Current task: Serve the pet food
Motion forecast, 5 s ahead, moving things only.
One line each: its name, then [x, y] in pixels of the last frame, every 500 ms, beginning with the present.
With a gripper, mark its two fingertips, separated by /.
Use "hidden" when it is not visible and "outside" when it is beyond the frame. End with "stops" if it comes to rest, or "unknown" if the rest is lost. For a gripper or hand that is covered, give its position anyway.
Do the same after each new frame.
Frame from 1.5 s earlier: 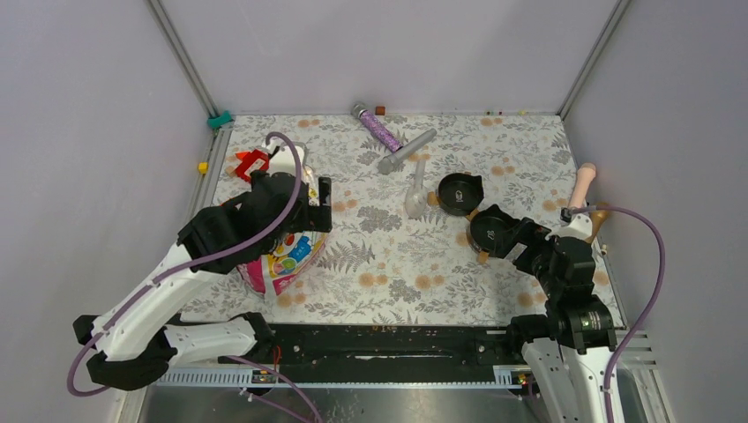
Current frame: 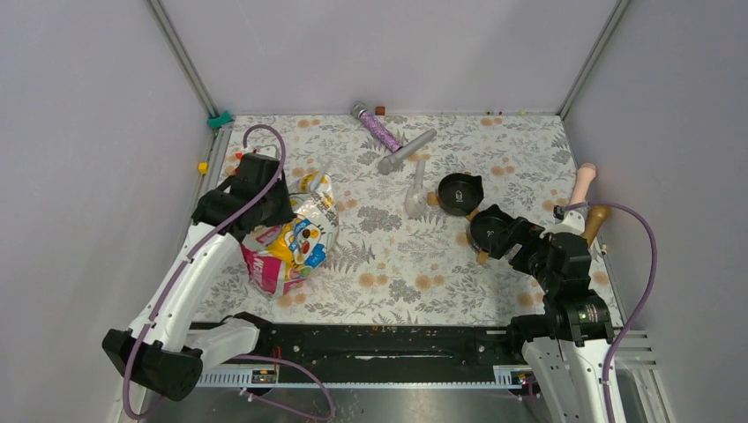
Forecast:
colorful pet food bag: [291, 234] [364, 235] [376, 237] [385, 240] [385, 240] [389, 241] stops
robot's left gripper: [294, 214]/[295, 214] [370, 218]/[370, 218] [373, 209]/[405, 197] [330, 204]/[369, 199] [297, 237]/[329, 223] [346, 250]/[365, 243] [356, 274]/[377, 268] [334, 270]/[364, 262] [327, 270]/[358, 262] stops
robot's right gripper: [491, 236]/[522, 247] [491, 236]/[521, 247] [486, 238]/[516, 249] [472, 235]/[500, 245] [429, 252]/[454, 257] [421, 244]/[444, 252] [423, 206]/[447, 211] [422, 214]/[444, 205] [410, 219]/[431, 208] [406, 216]/[427, 205] [410, 228]/[431, 215]

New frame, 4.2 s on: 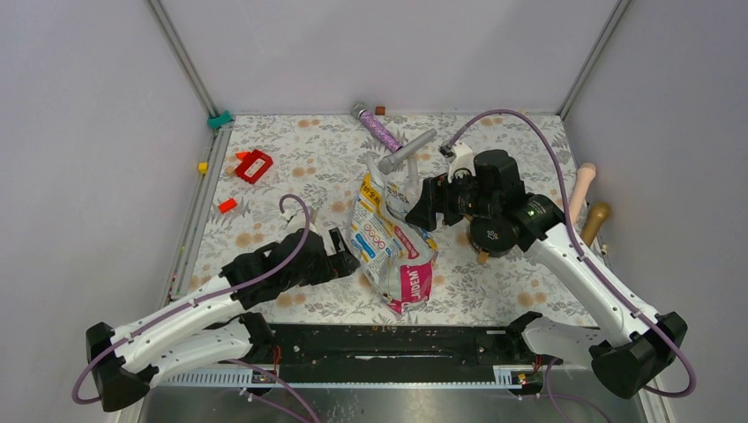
colorful pet food bag: [393, 241] [393, 241] [393, 241] [393, 241] [394, 241] [397, 243] [399, 244] [402, 241] [396, 246] [372, 237] [350, 225]
robot's left gripper: [327, 271]/[358, 263] [326, 274]/[357, 266] [327, 274]/[358, 266] [327, 275]/[358, 267] [326, 265]/[358, 257] [357, 218]/[391, 210] [380, 217]/[416, 212] [383, 219]/[384, 219] [354, 229]/[354, 229] [326, 209]/[327, 209] [294, 187]/[294, 187]
robot's right gripper: [406, 218]/[428, 207] [404, 224]/[425, 211] [412, 231]/[433, 217] [405, 233]/[426, 219] [405, 224]/[413, 219] [421, 223]/[421, 223] [421, 223]/[421, 223] [437, 215]/[437, 215] [441, 211]/[441, 211] [410, 207]/[410, 207] [370, 200]/[370, 200]

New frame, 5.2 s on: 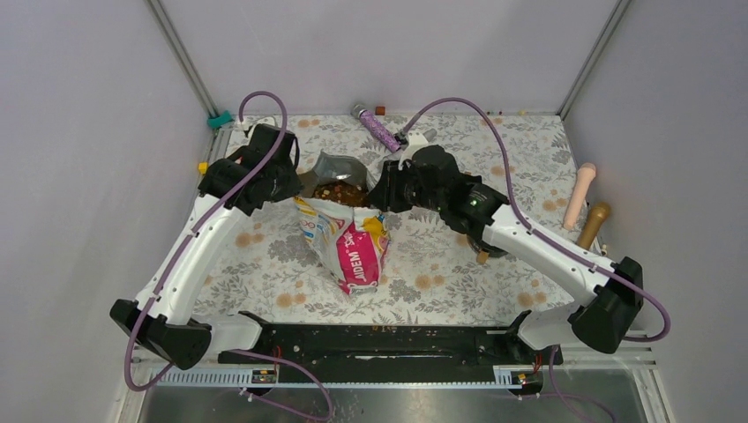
clear plastic scoop: hidden [415, 190] [415, 190] [415, 190] [416, 191] [421, 192] [464, 177] [452, 193] [452, 203] [452, 213] [439, 230]
robot's left gripper: [293, 187]/[294, 187] [272, 192]/[309, 185] [271, 194]/[307, 186] [271, 193]/[307, 186] [275, 193]/[311, 186] [274, 193]/[309, 186] [272, 194]/[304, 188] [379, 202]/[413, 209] [414, 203]/[456, 207] [428, 201]/[452, 204] [438, 204]/[441, 204]
robot's right gripper: [367, 198]/[375, 196] [377, 198]/[405, 185] [428, 193]/[458, 202] [417, 197]/[438, 210] [414, 203]/[423, 210] [428, 209]/[428, 209] [466, 201]/[466, 201] [456, 215]/[456, 215] [462, 219]/[462, 219] [460, 219]/[460, 219] [443, 221]/[450, 224]

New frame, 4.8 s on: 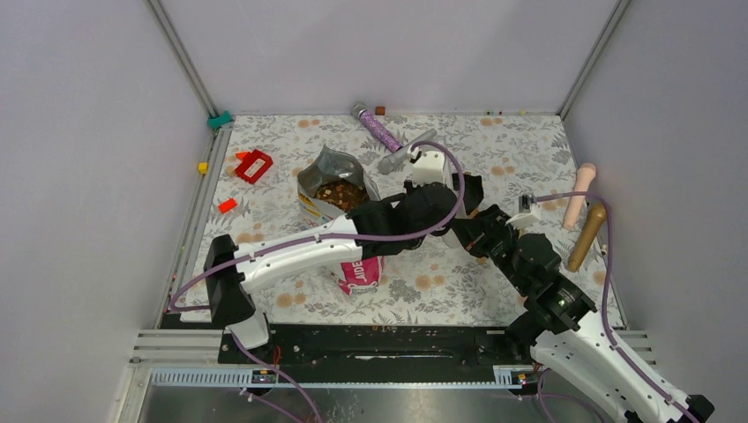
clear plastic scoop: [450, 217] [420, 250] [391, 284] [378, 312] [374, 324] [379, 320] [380, 319] [381, 319] [383, 318] [404, 296] [429, 272]
robot's left gripper: [439, 202]/[442, 202] [424, 214]/[427, 216] [386, 273]/[387, 276] [376, 307]/[376, 311] [382, 309]/[383, 313] [383, 302]/[384, 305] [385, 305]/[385, 309] [387, 303]/[388, 307] [387, 301]/[388, 309] [376, 259]/[391, 298] [304, 195]/[346, 206]
robot's right gripper: [450, 220]/[451, 220] [434, 242]/[452, 235] [431, 279]/[452, 266] [434, 303]/[446, 284] [414, 299]/[418, 293] [415, 301]/[412, 297] [414, 301]/[413, 297] [412, 300]/[412, 297] [414, 302]/[413, 300] [422, 288]/[424, 285] [447, 272]/[452, 269]

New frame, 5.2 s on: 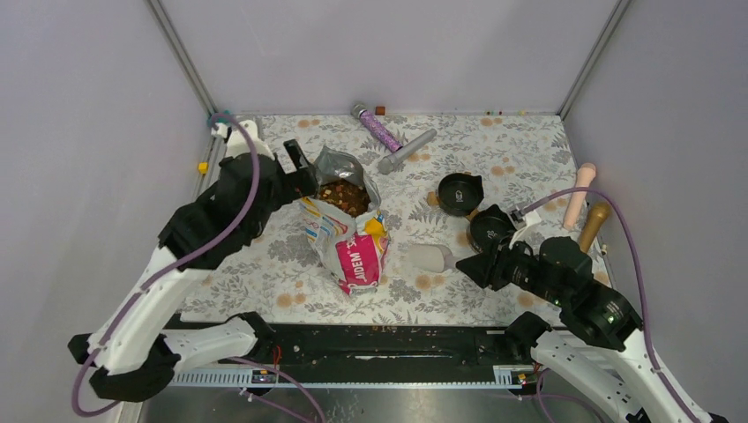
colorful pet food bag: [345, 220] [346, 220] [347, 221] [351, 222] [352, 223] [352, 230] [359, 237] [369, 239] stops
clear plastic scoop: [442, 259] [451, 204] [384, 184] [353, 177] [346, 179] [357, 188] [374, 200] [378, 205] [371, 203] [379, 206] [396, 207]
robot's left gripper: [276, 178]/[317, 168] [307, 193]/[320, 190] [308, 197]/[308, 197] [312, 195]/[312, 195] [318, 194]/[318, 194] [331, 193]/[331, 193] [339, 198]/[339, 197] stops
robot's right gripper: [457, 262]/[463, 260] [475, 214]/[482, 212] [380, 180]/[389, 176] [377, 182]/[386, 177] [373, 197]/[382, 193] [374, 209]/[382, 209] [381, 215]/[389, 218] [387, 210]/[394, 214] [372, 198]/[379, 200] [401, 203]/[408, 206] [421, 208]/[426, 211]

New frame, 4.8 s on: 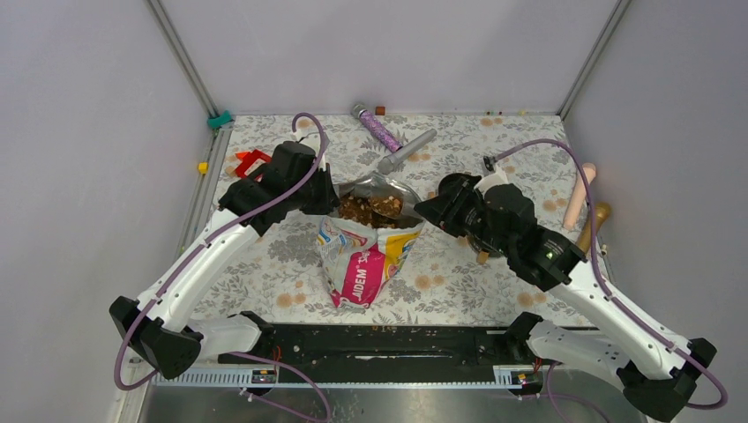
clear plastic scoop: [395, 208] [397, 206] [400, 205] [403, 205] [401, 201] [413, 195] [452, 189] [488, 193] [491, 198] [484, 199] [474, 197]
robot's right gripper: [417, 205]/[423, 208] [426, 209]/[429, 213] [430, 211]/[430, 216] [435, 216]/[434, 221] [431, 214]/[427, 218] [443, 212]/[440, 217] [472, 208]/[469, 211] [500, 211]/[500, 216] [498, 214]/[500, 219] [490, 210]/[493, 216] [480, 204]/[483, 210]

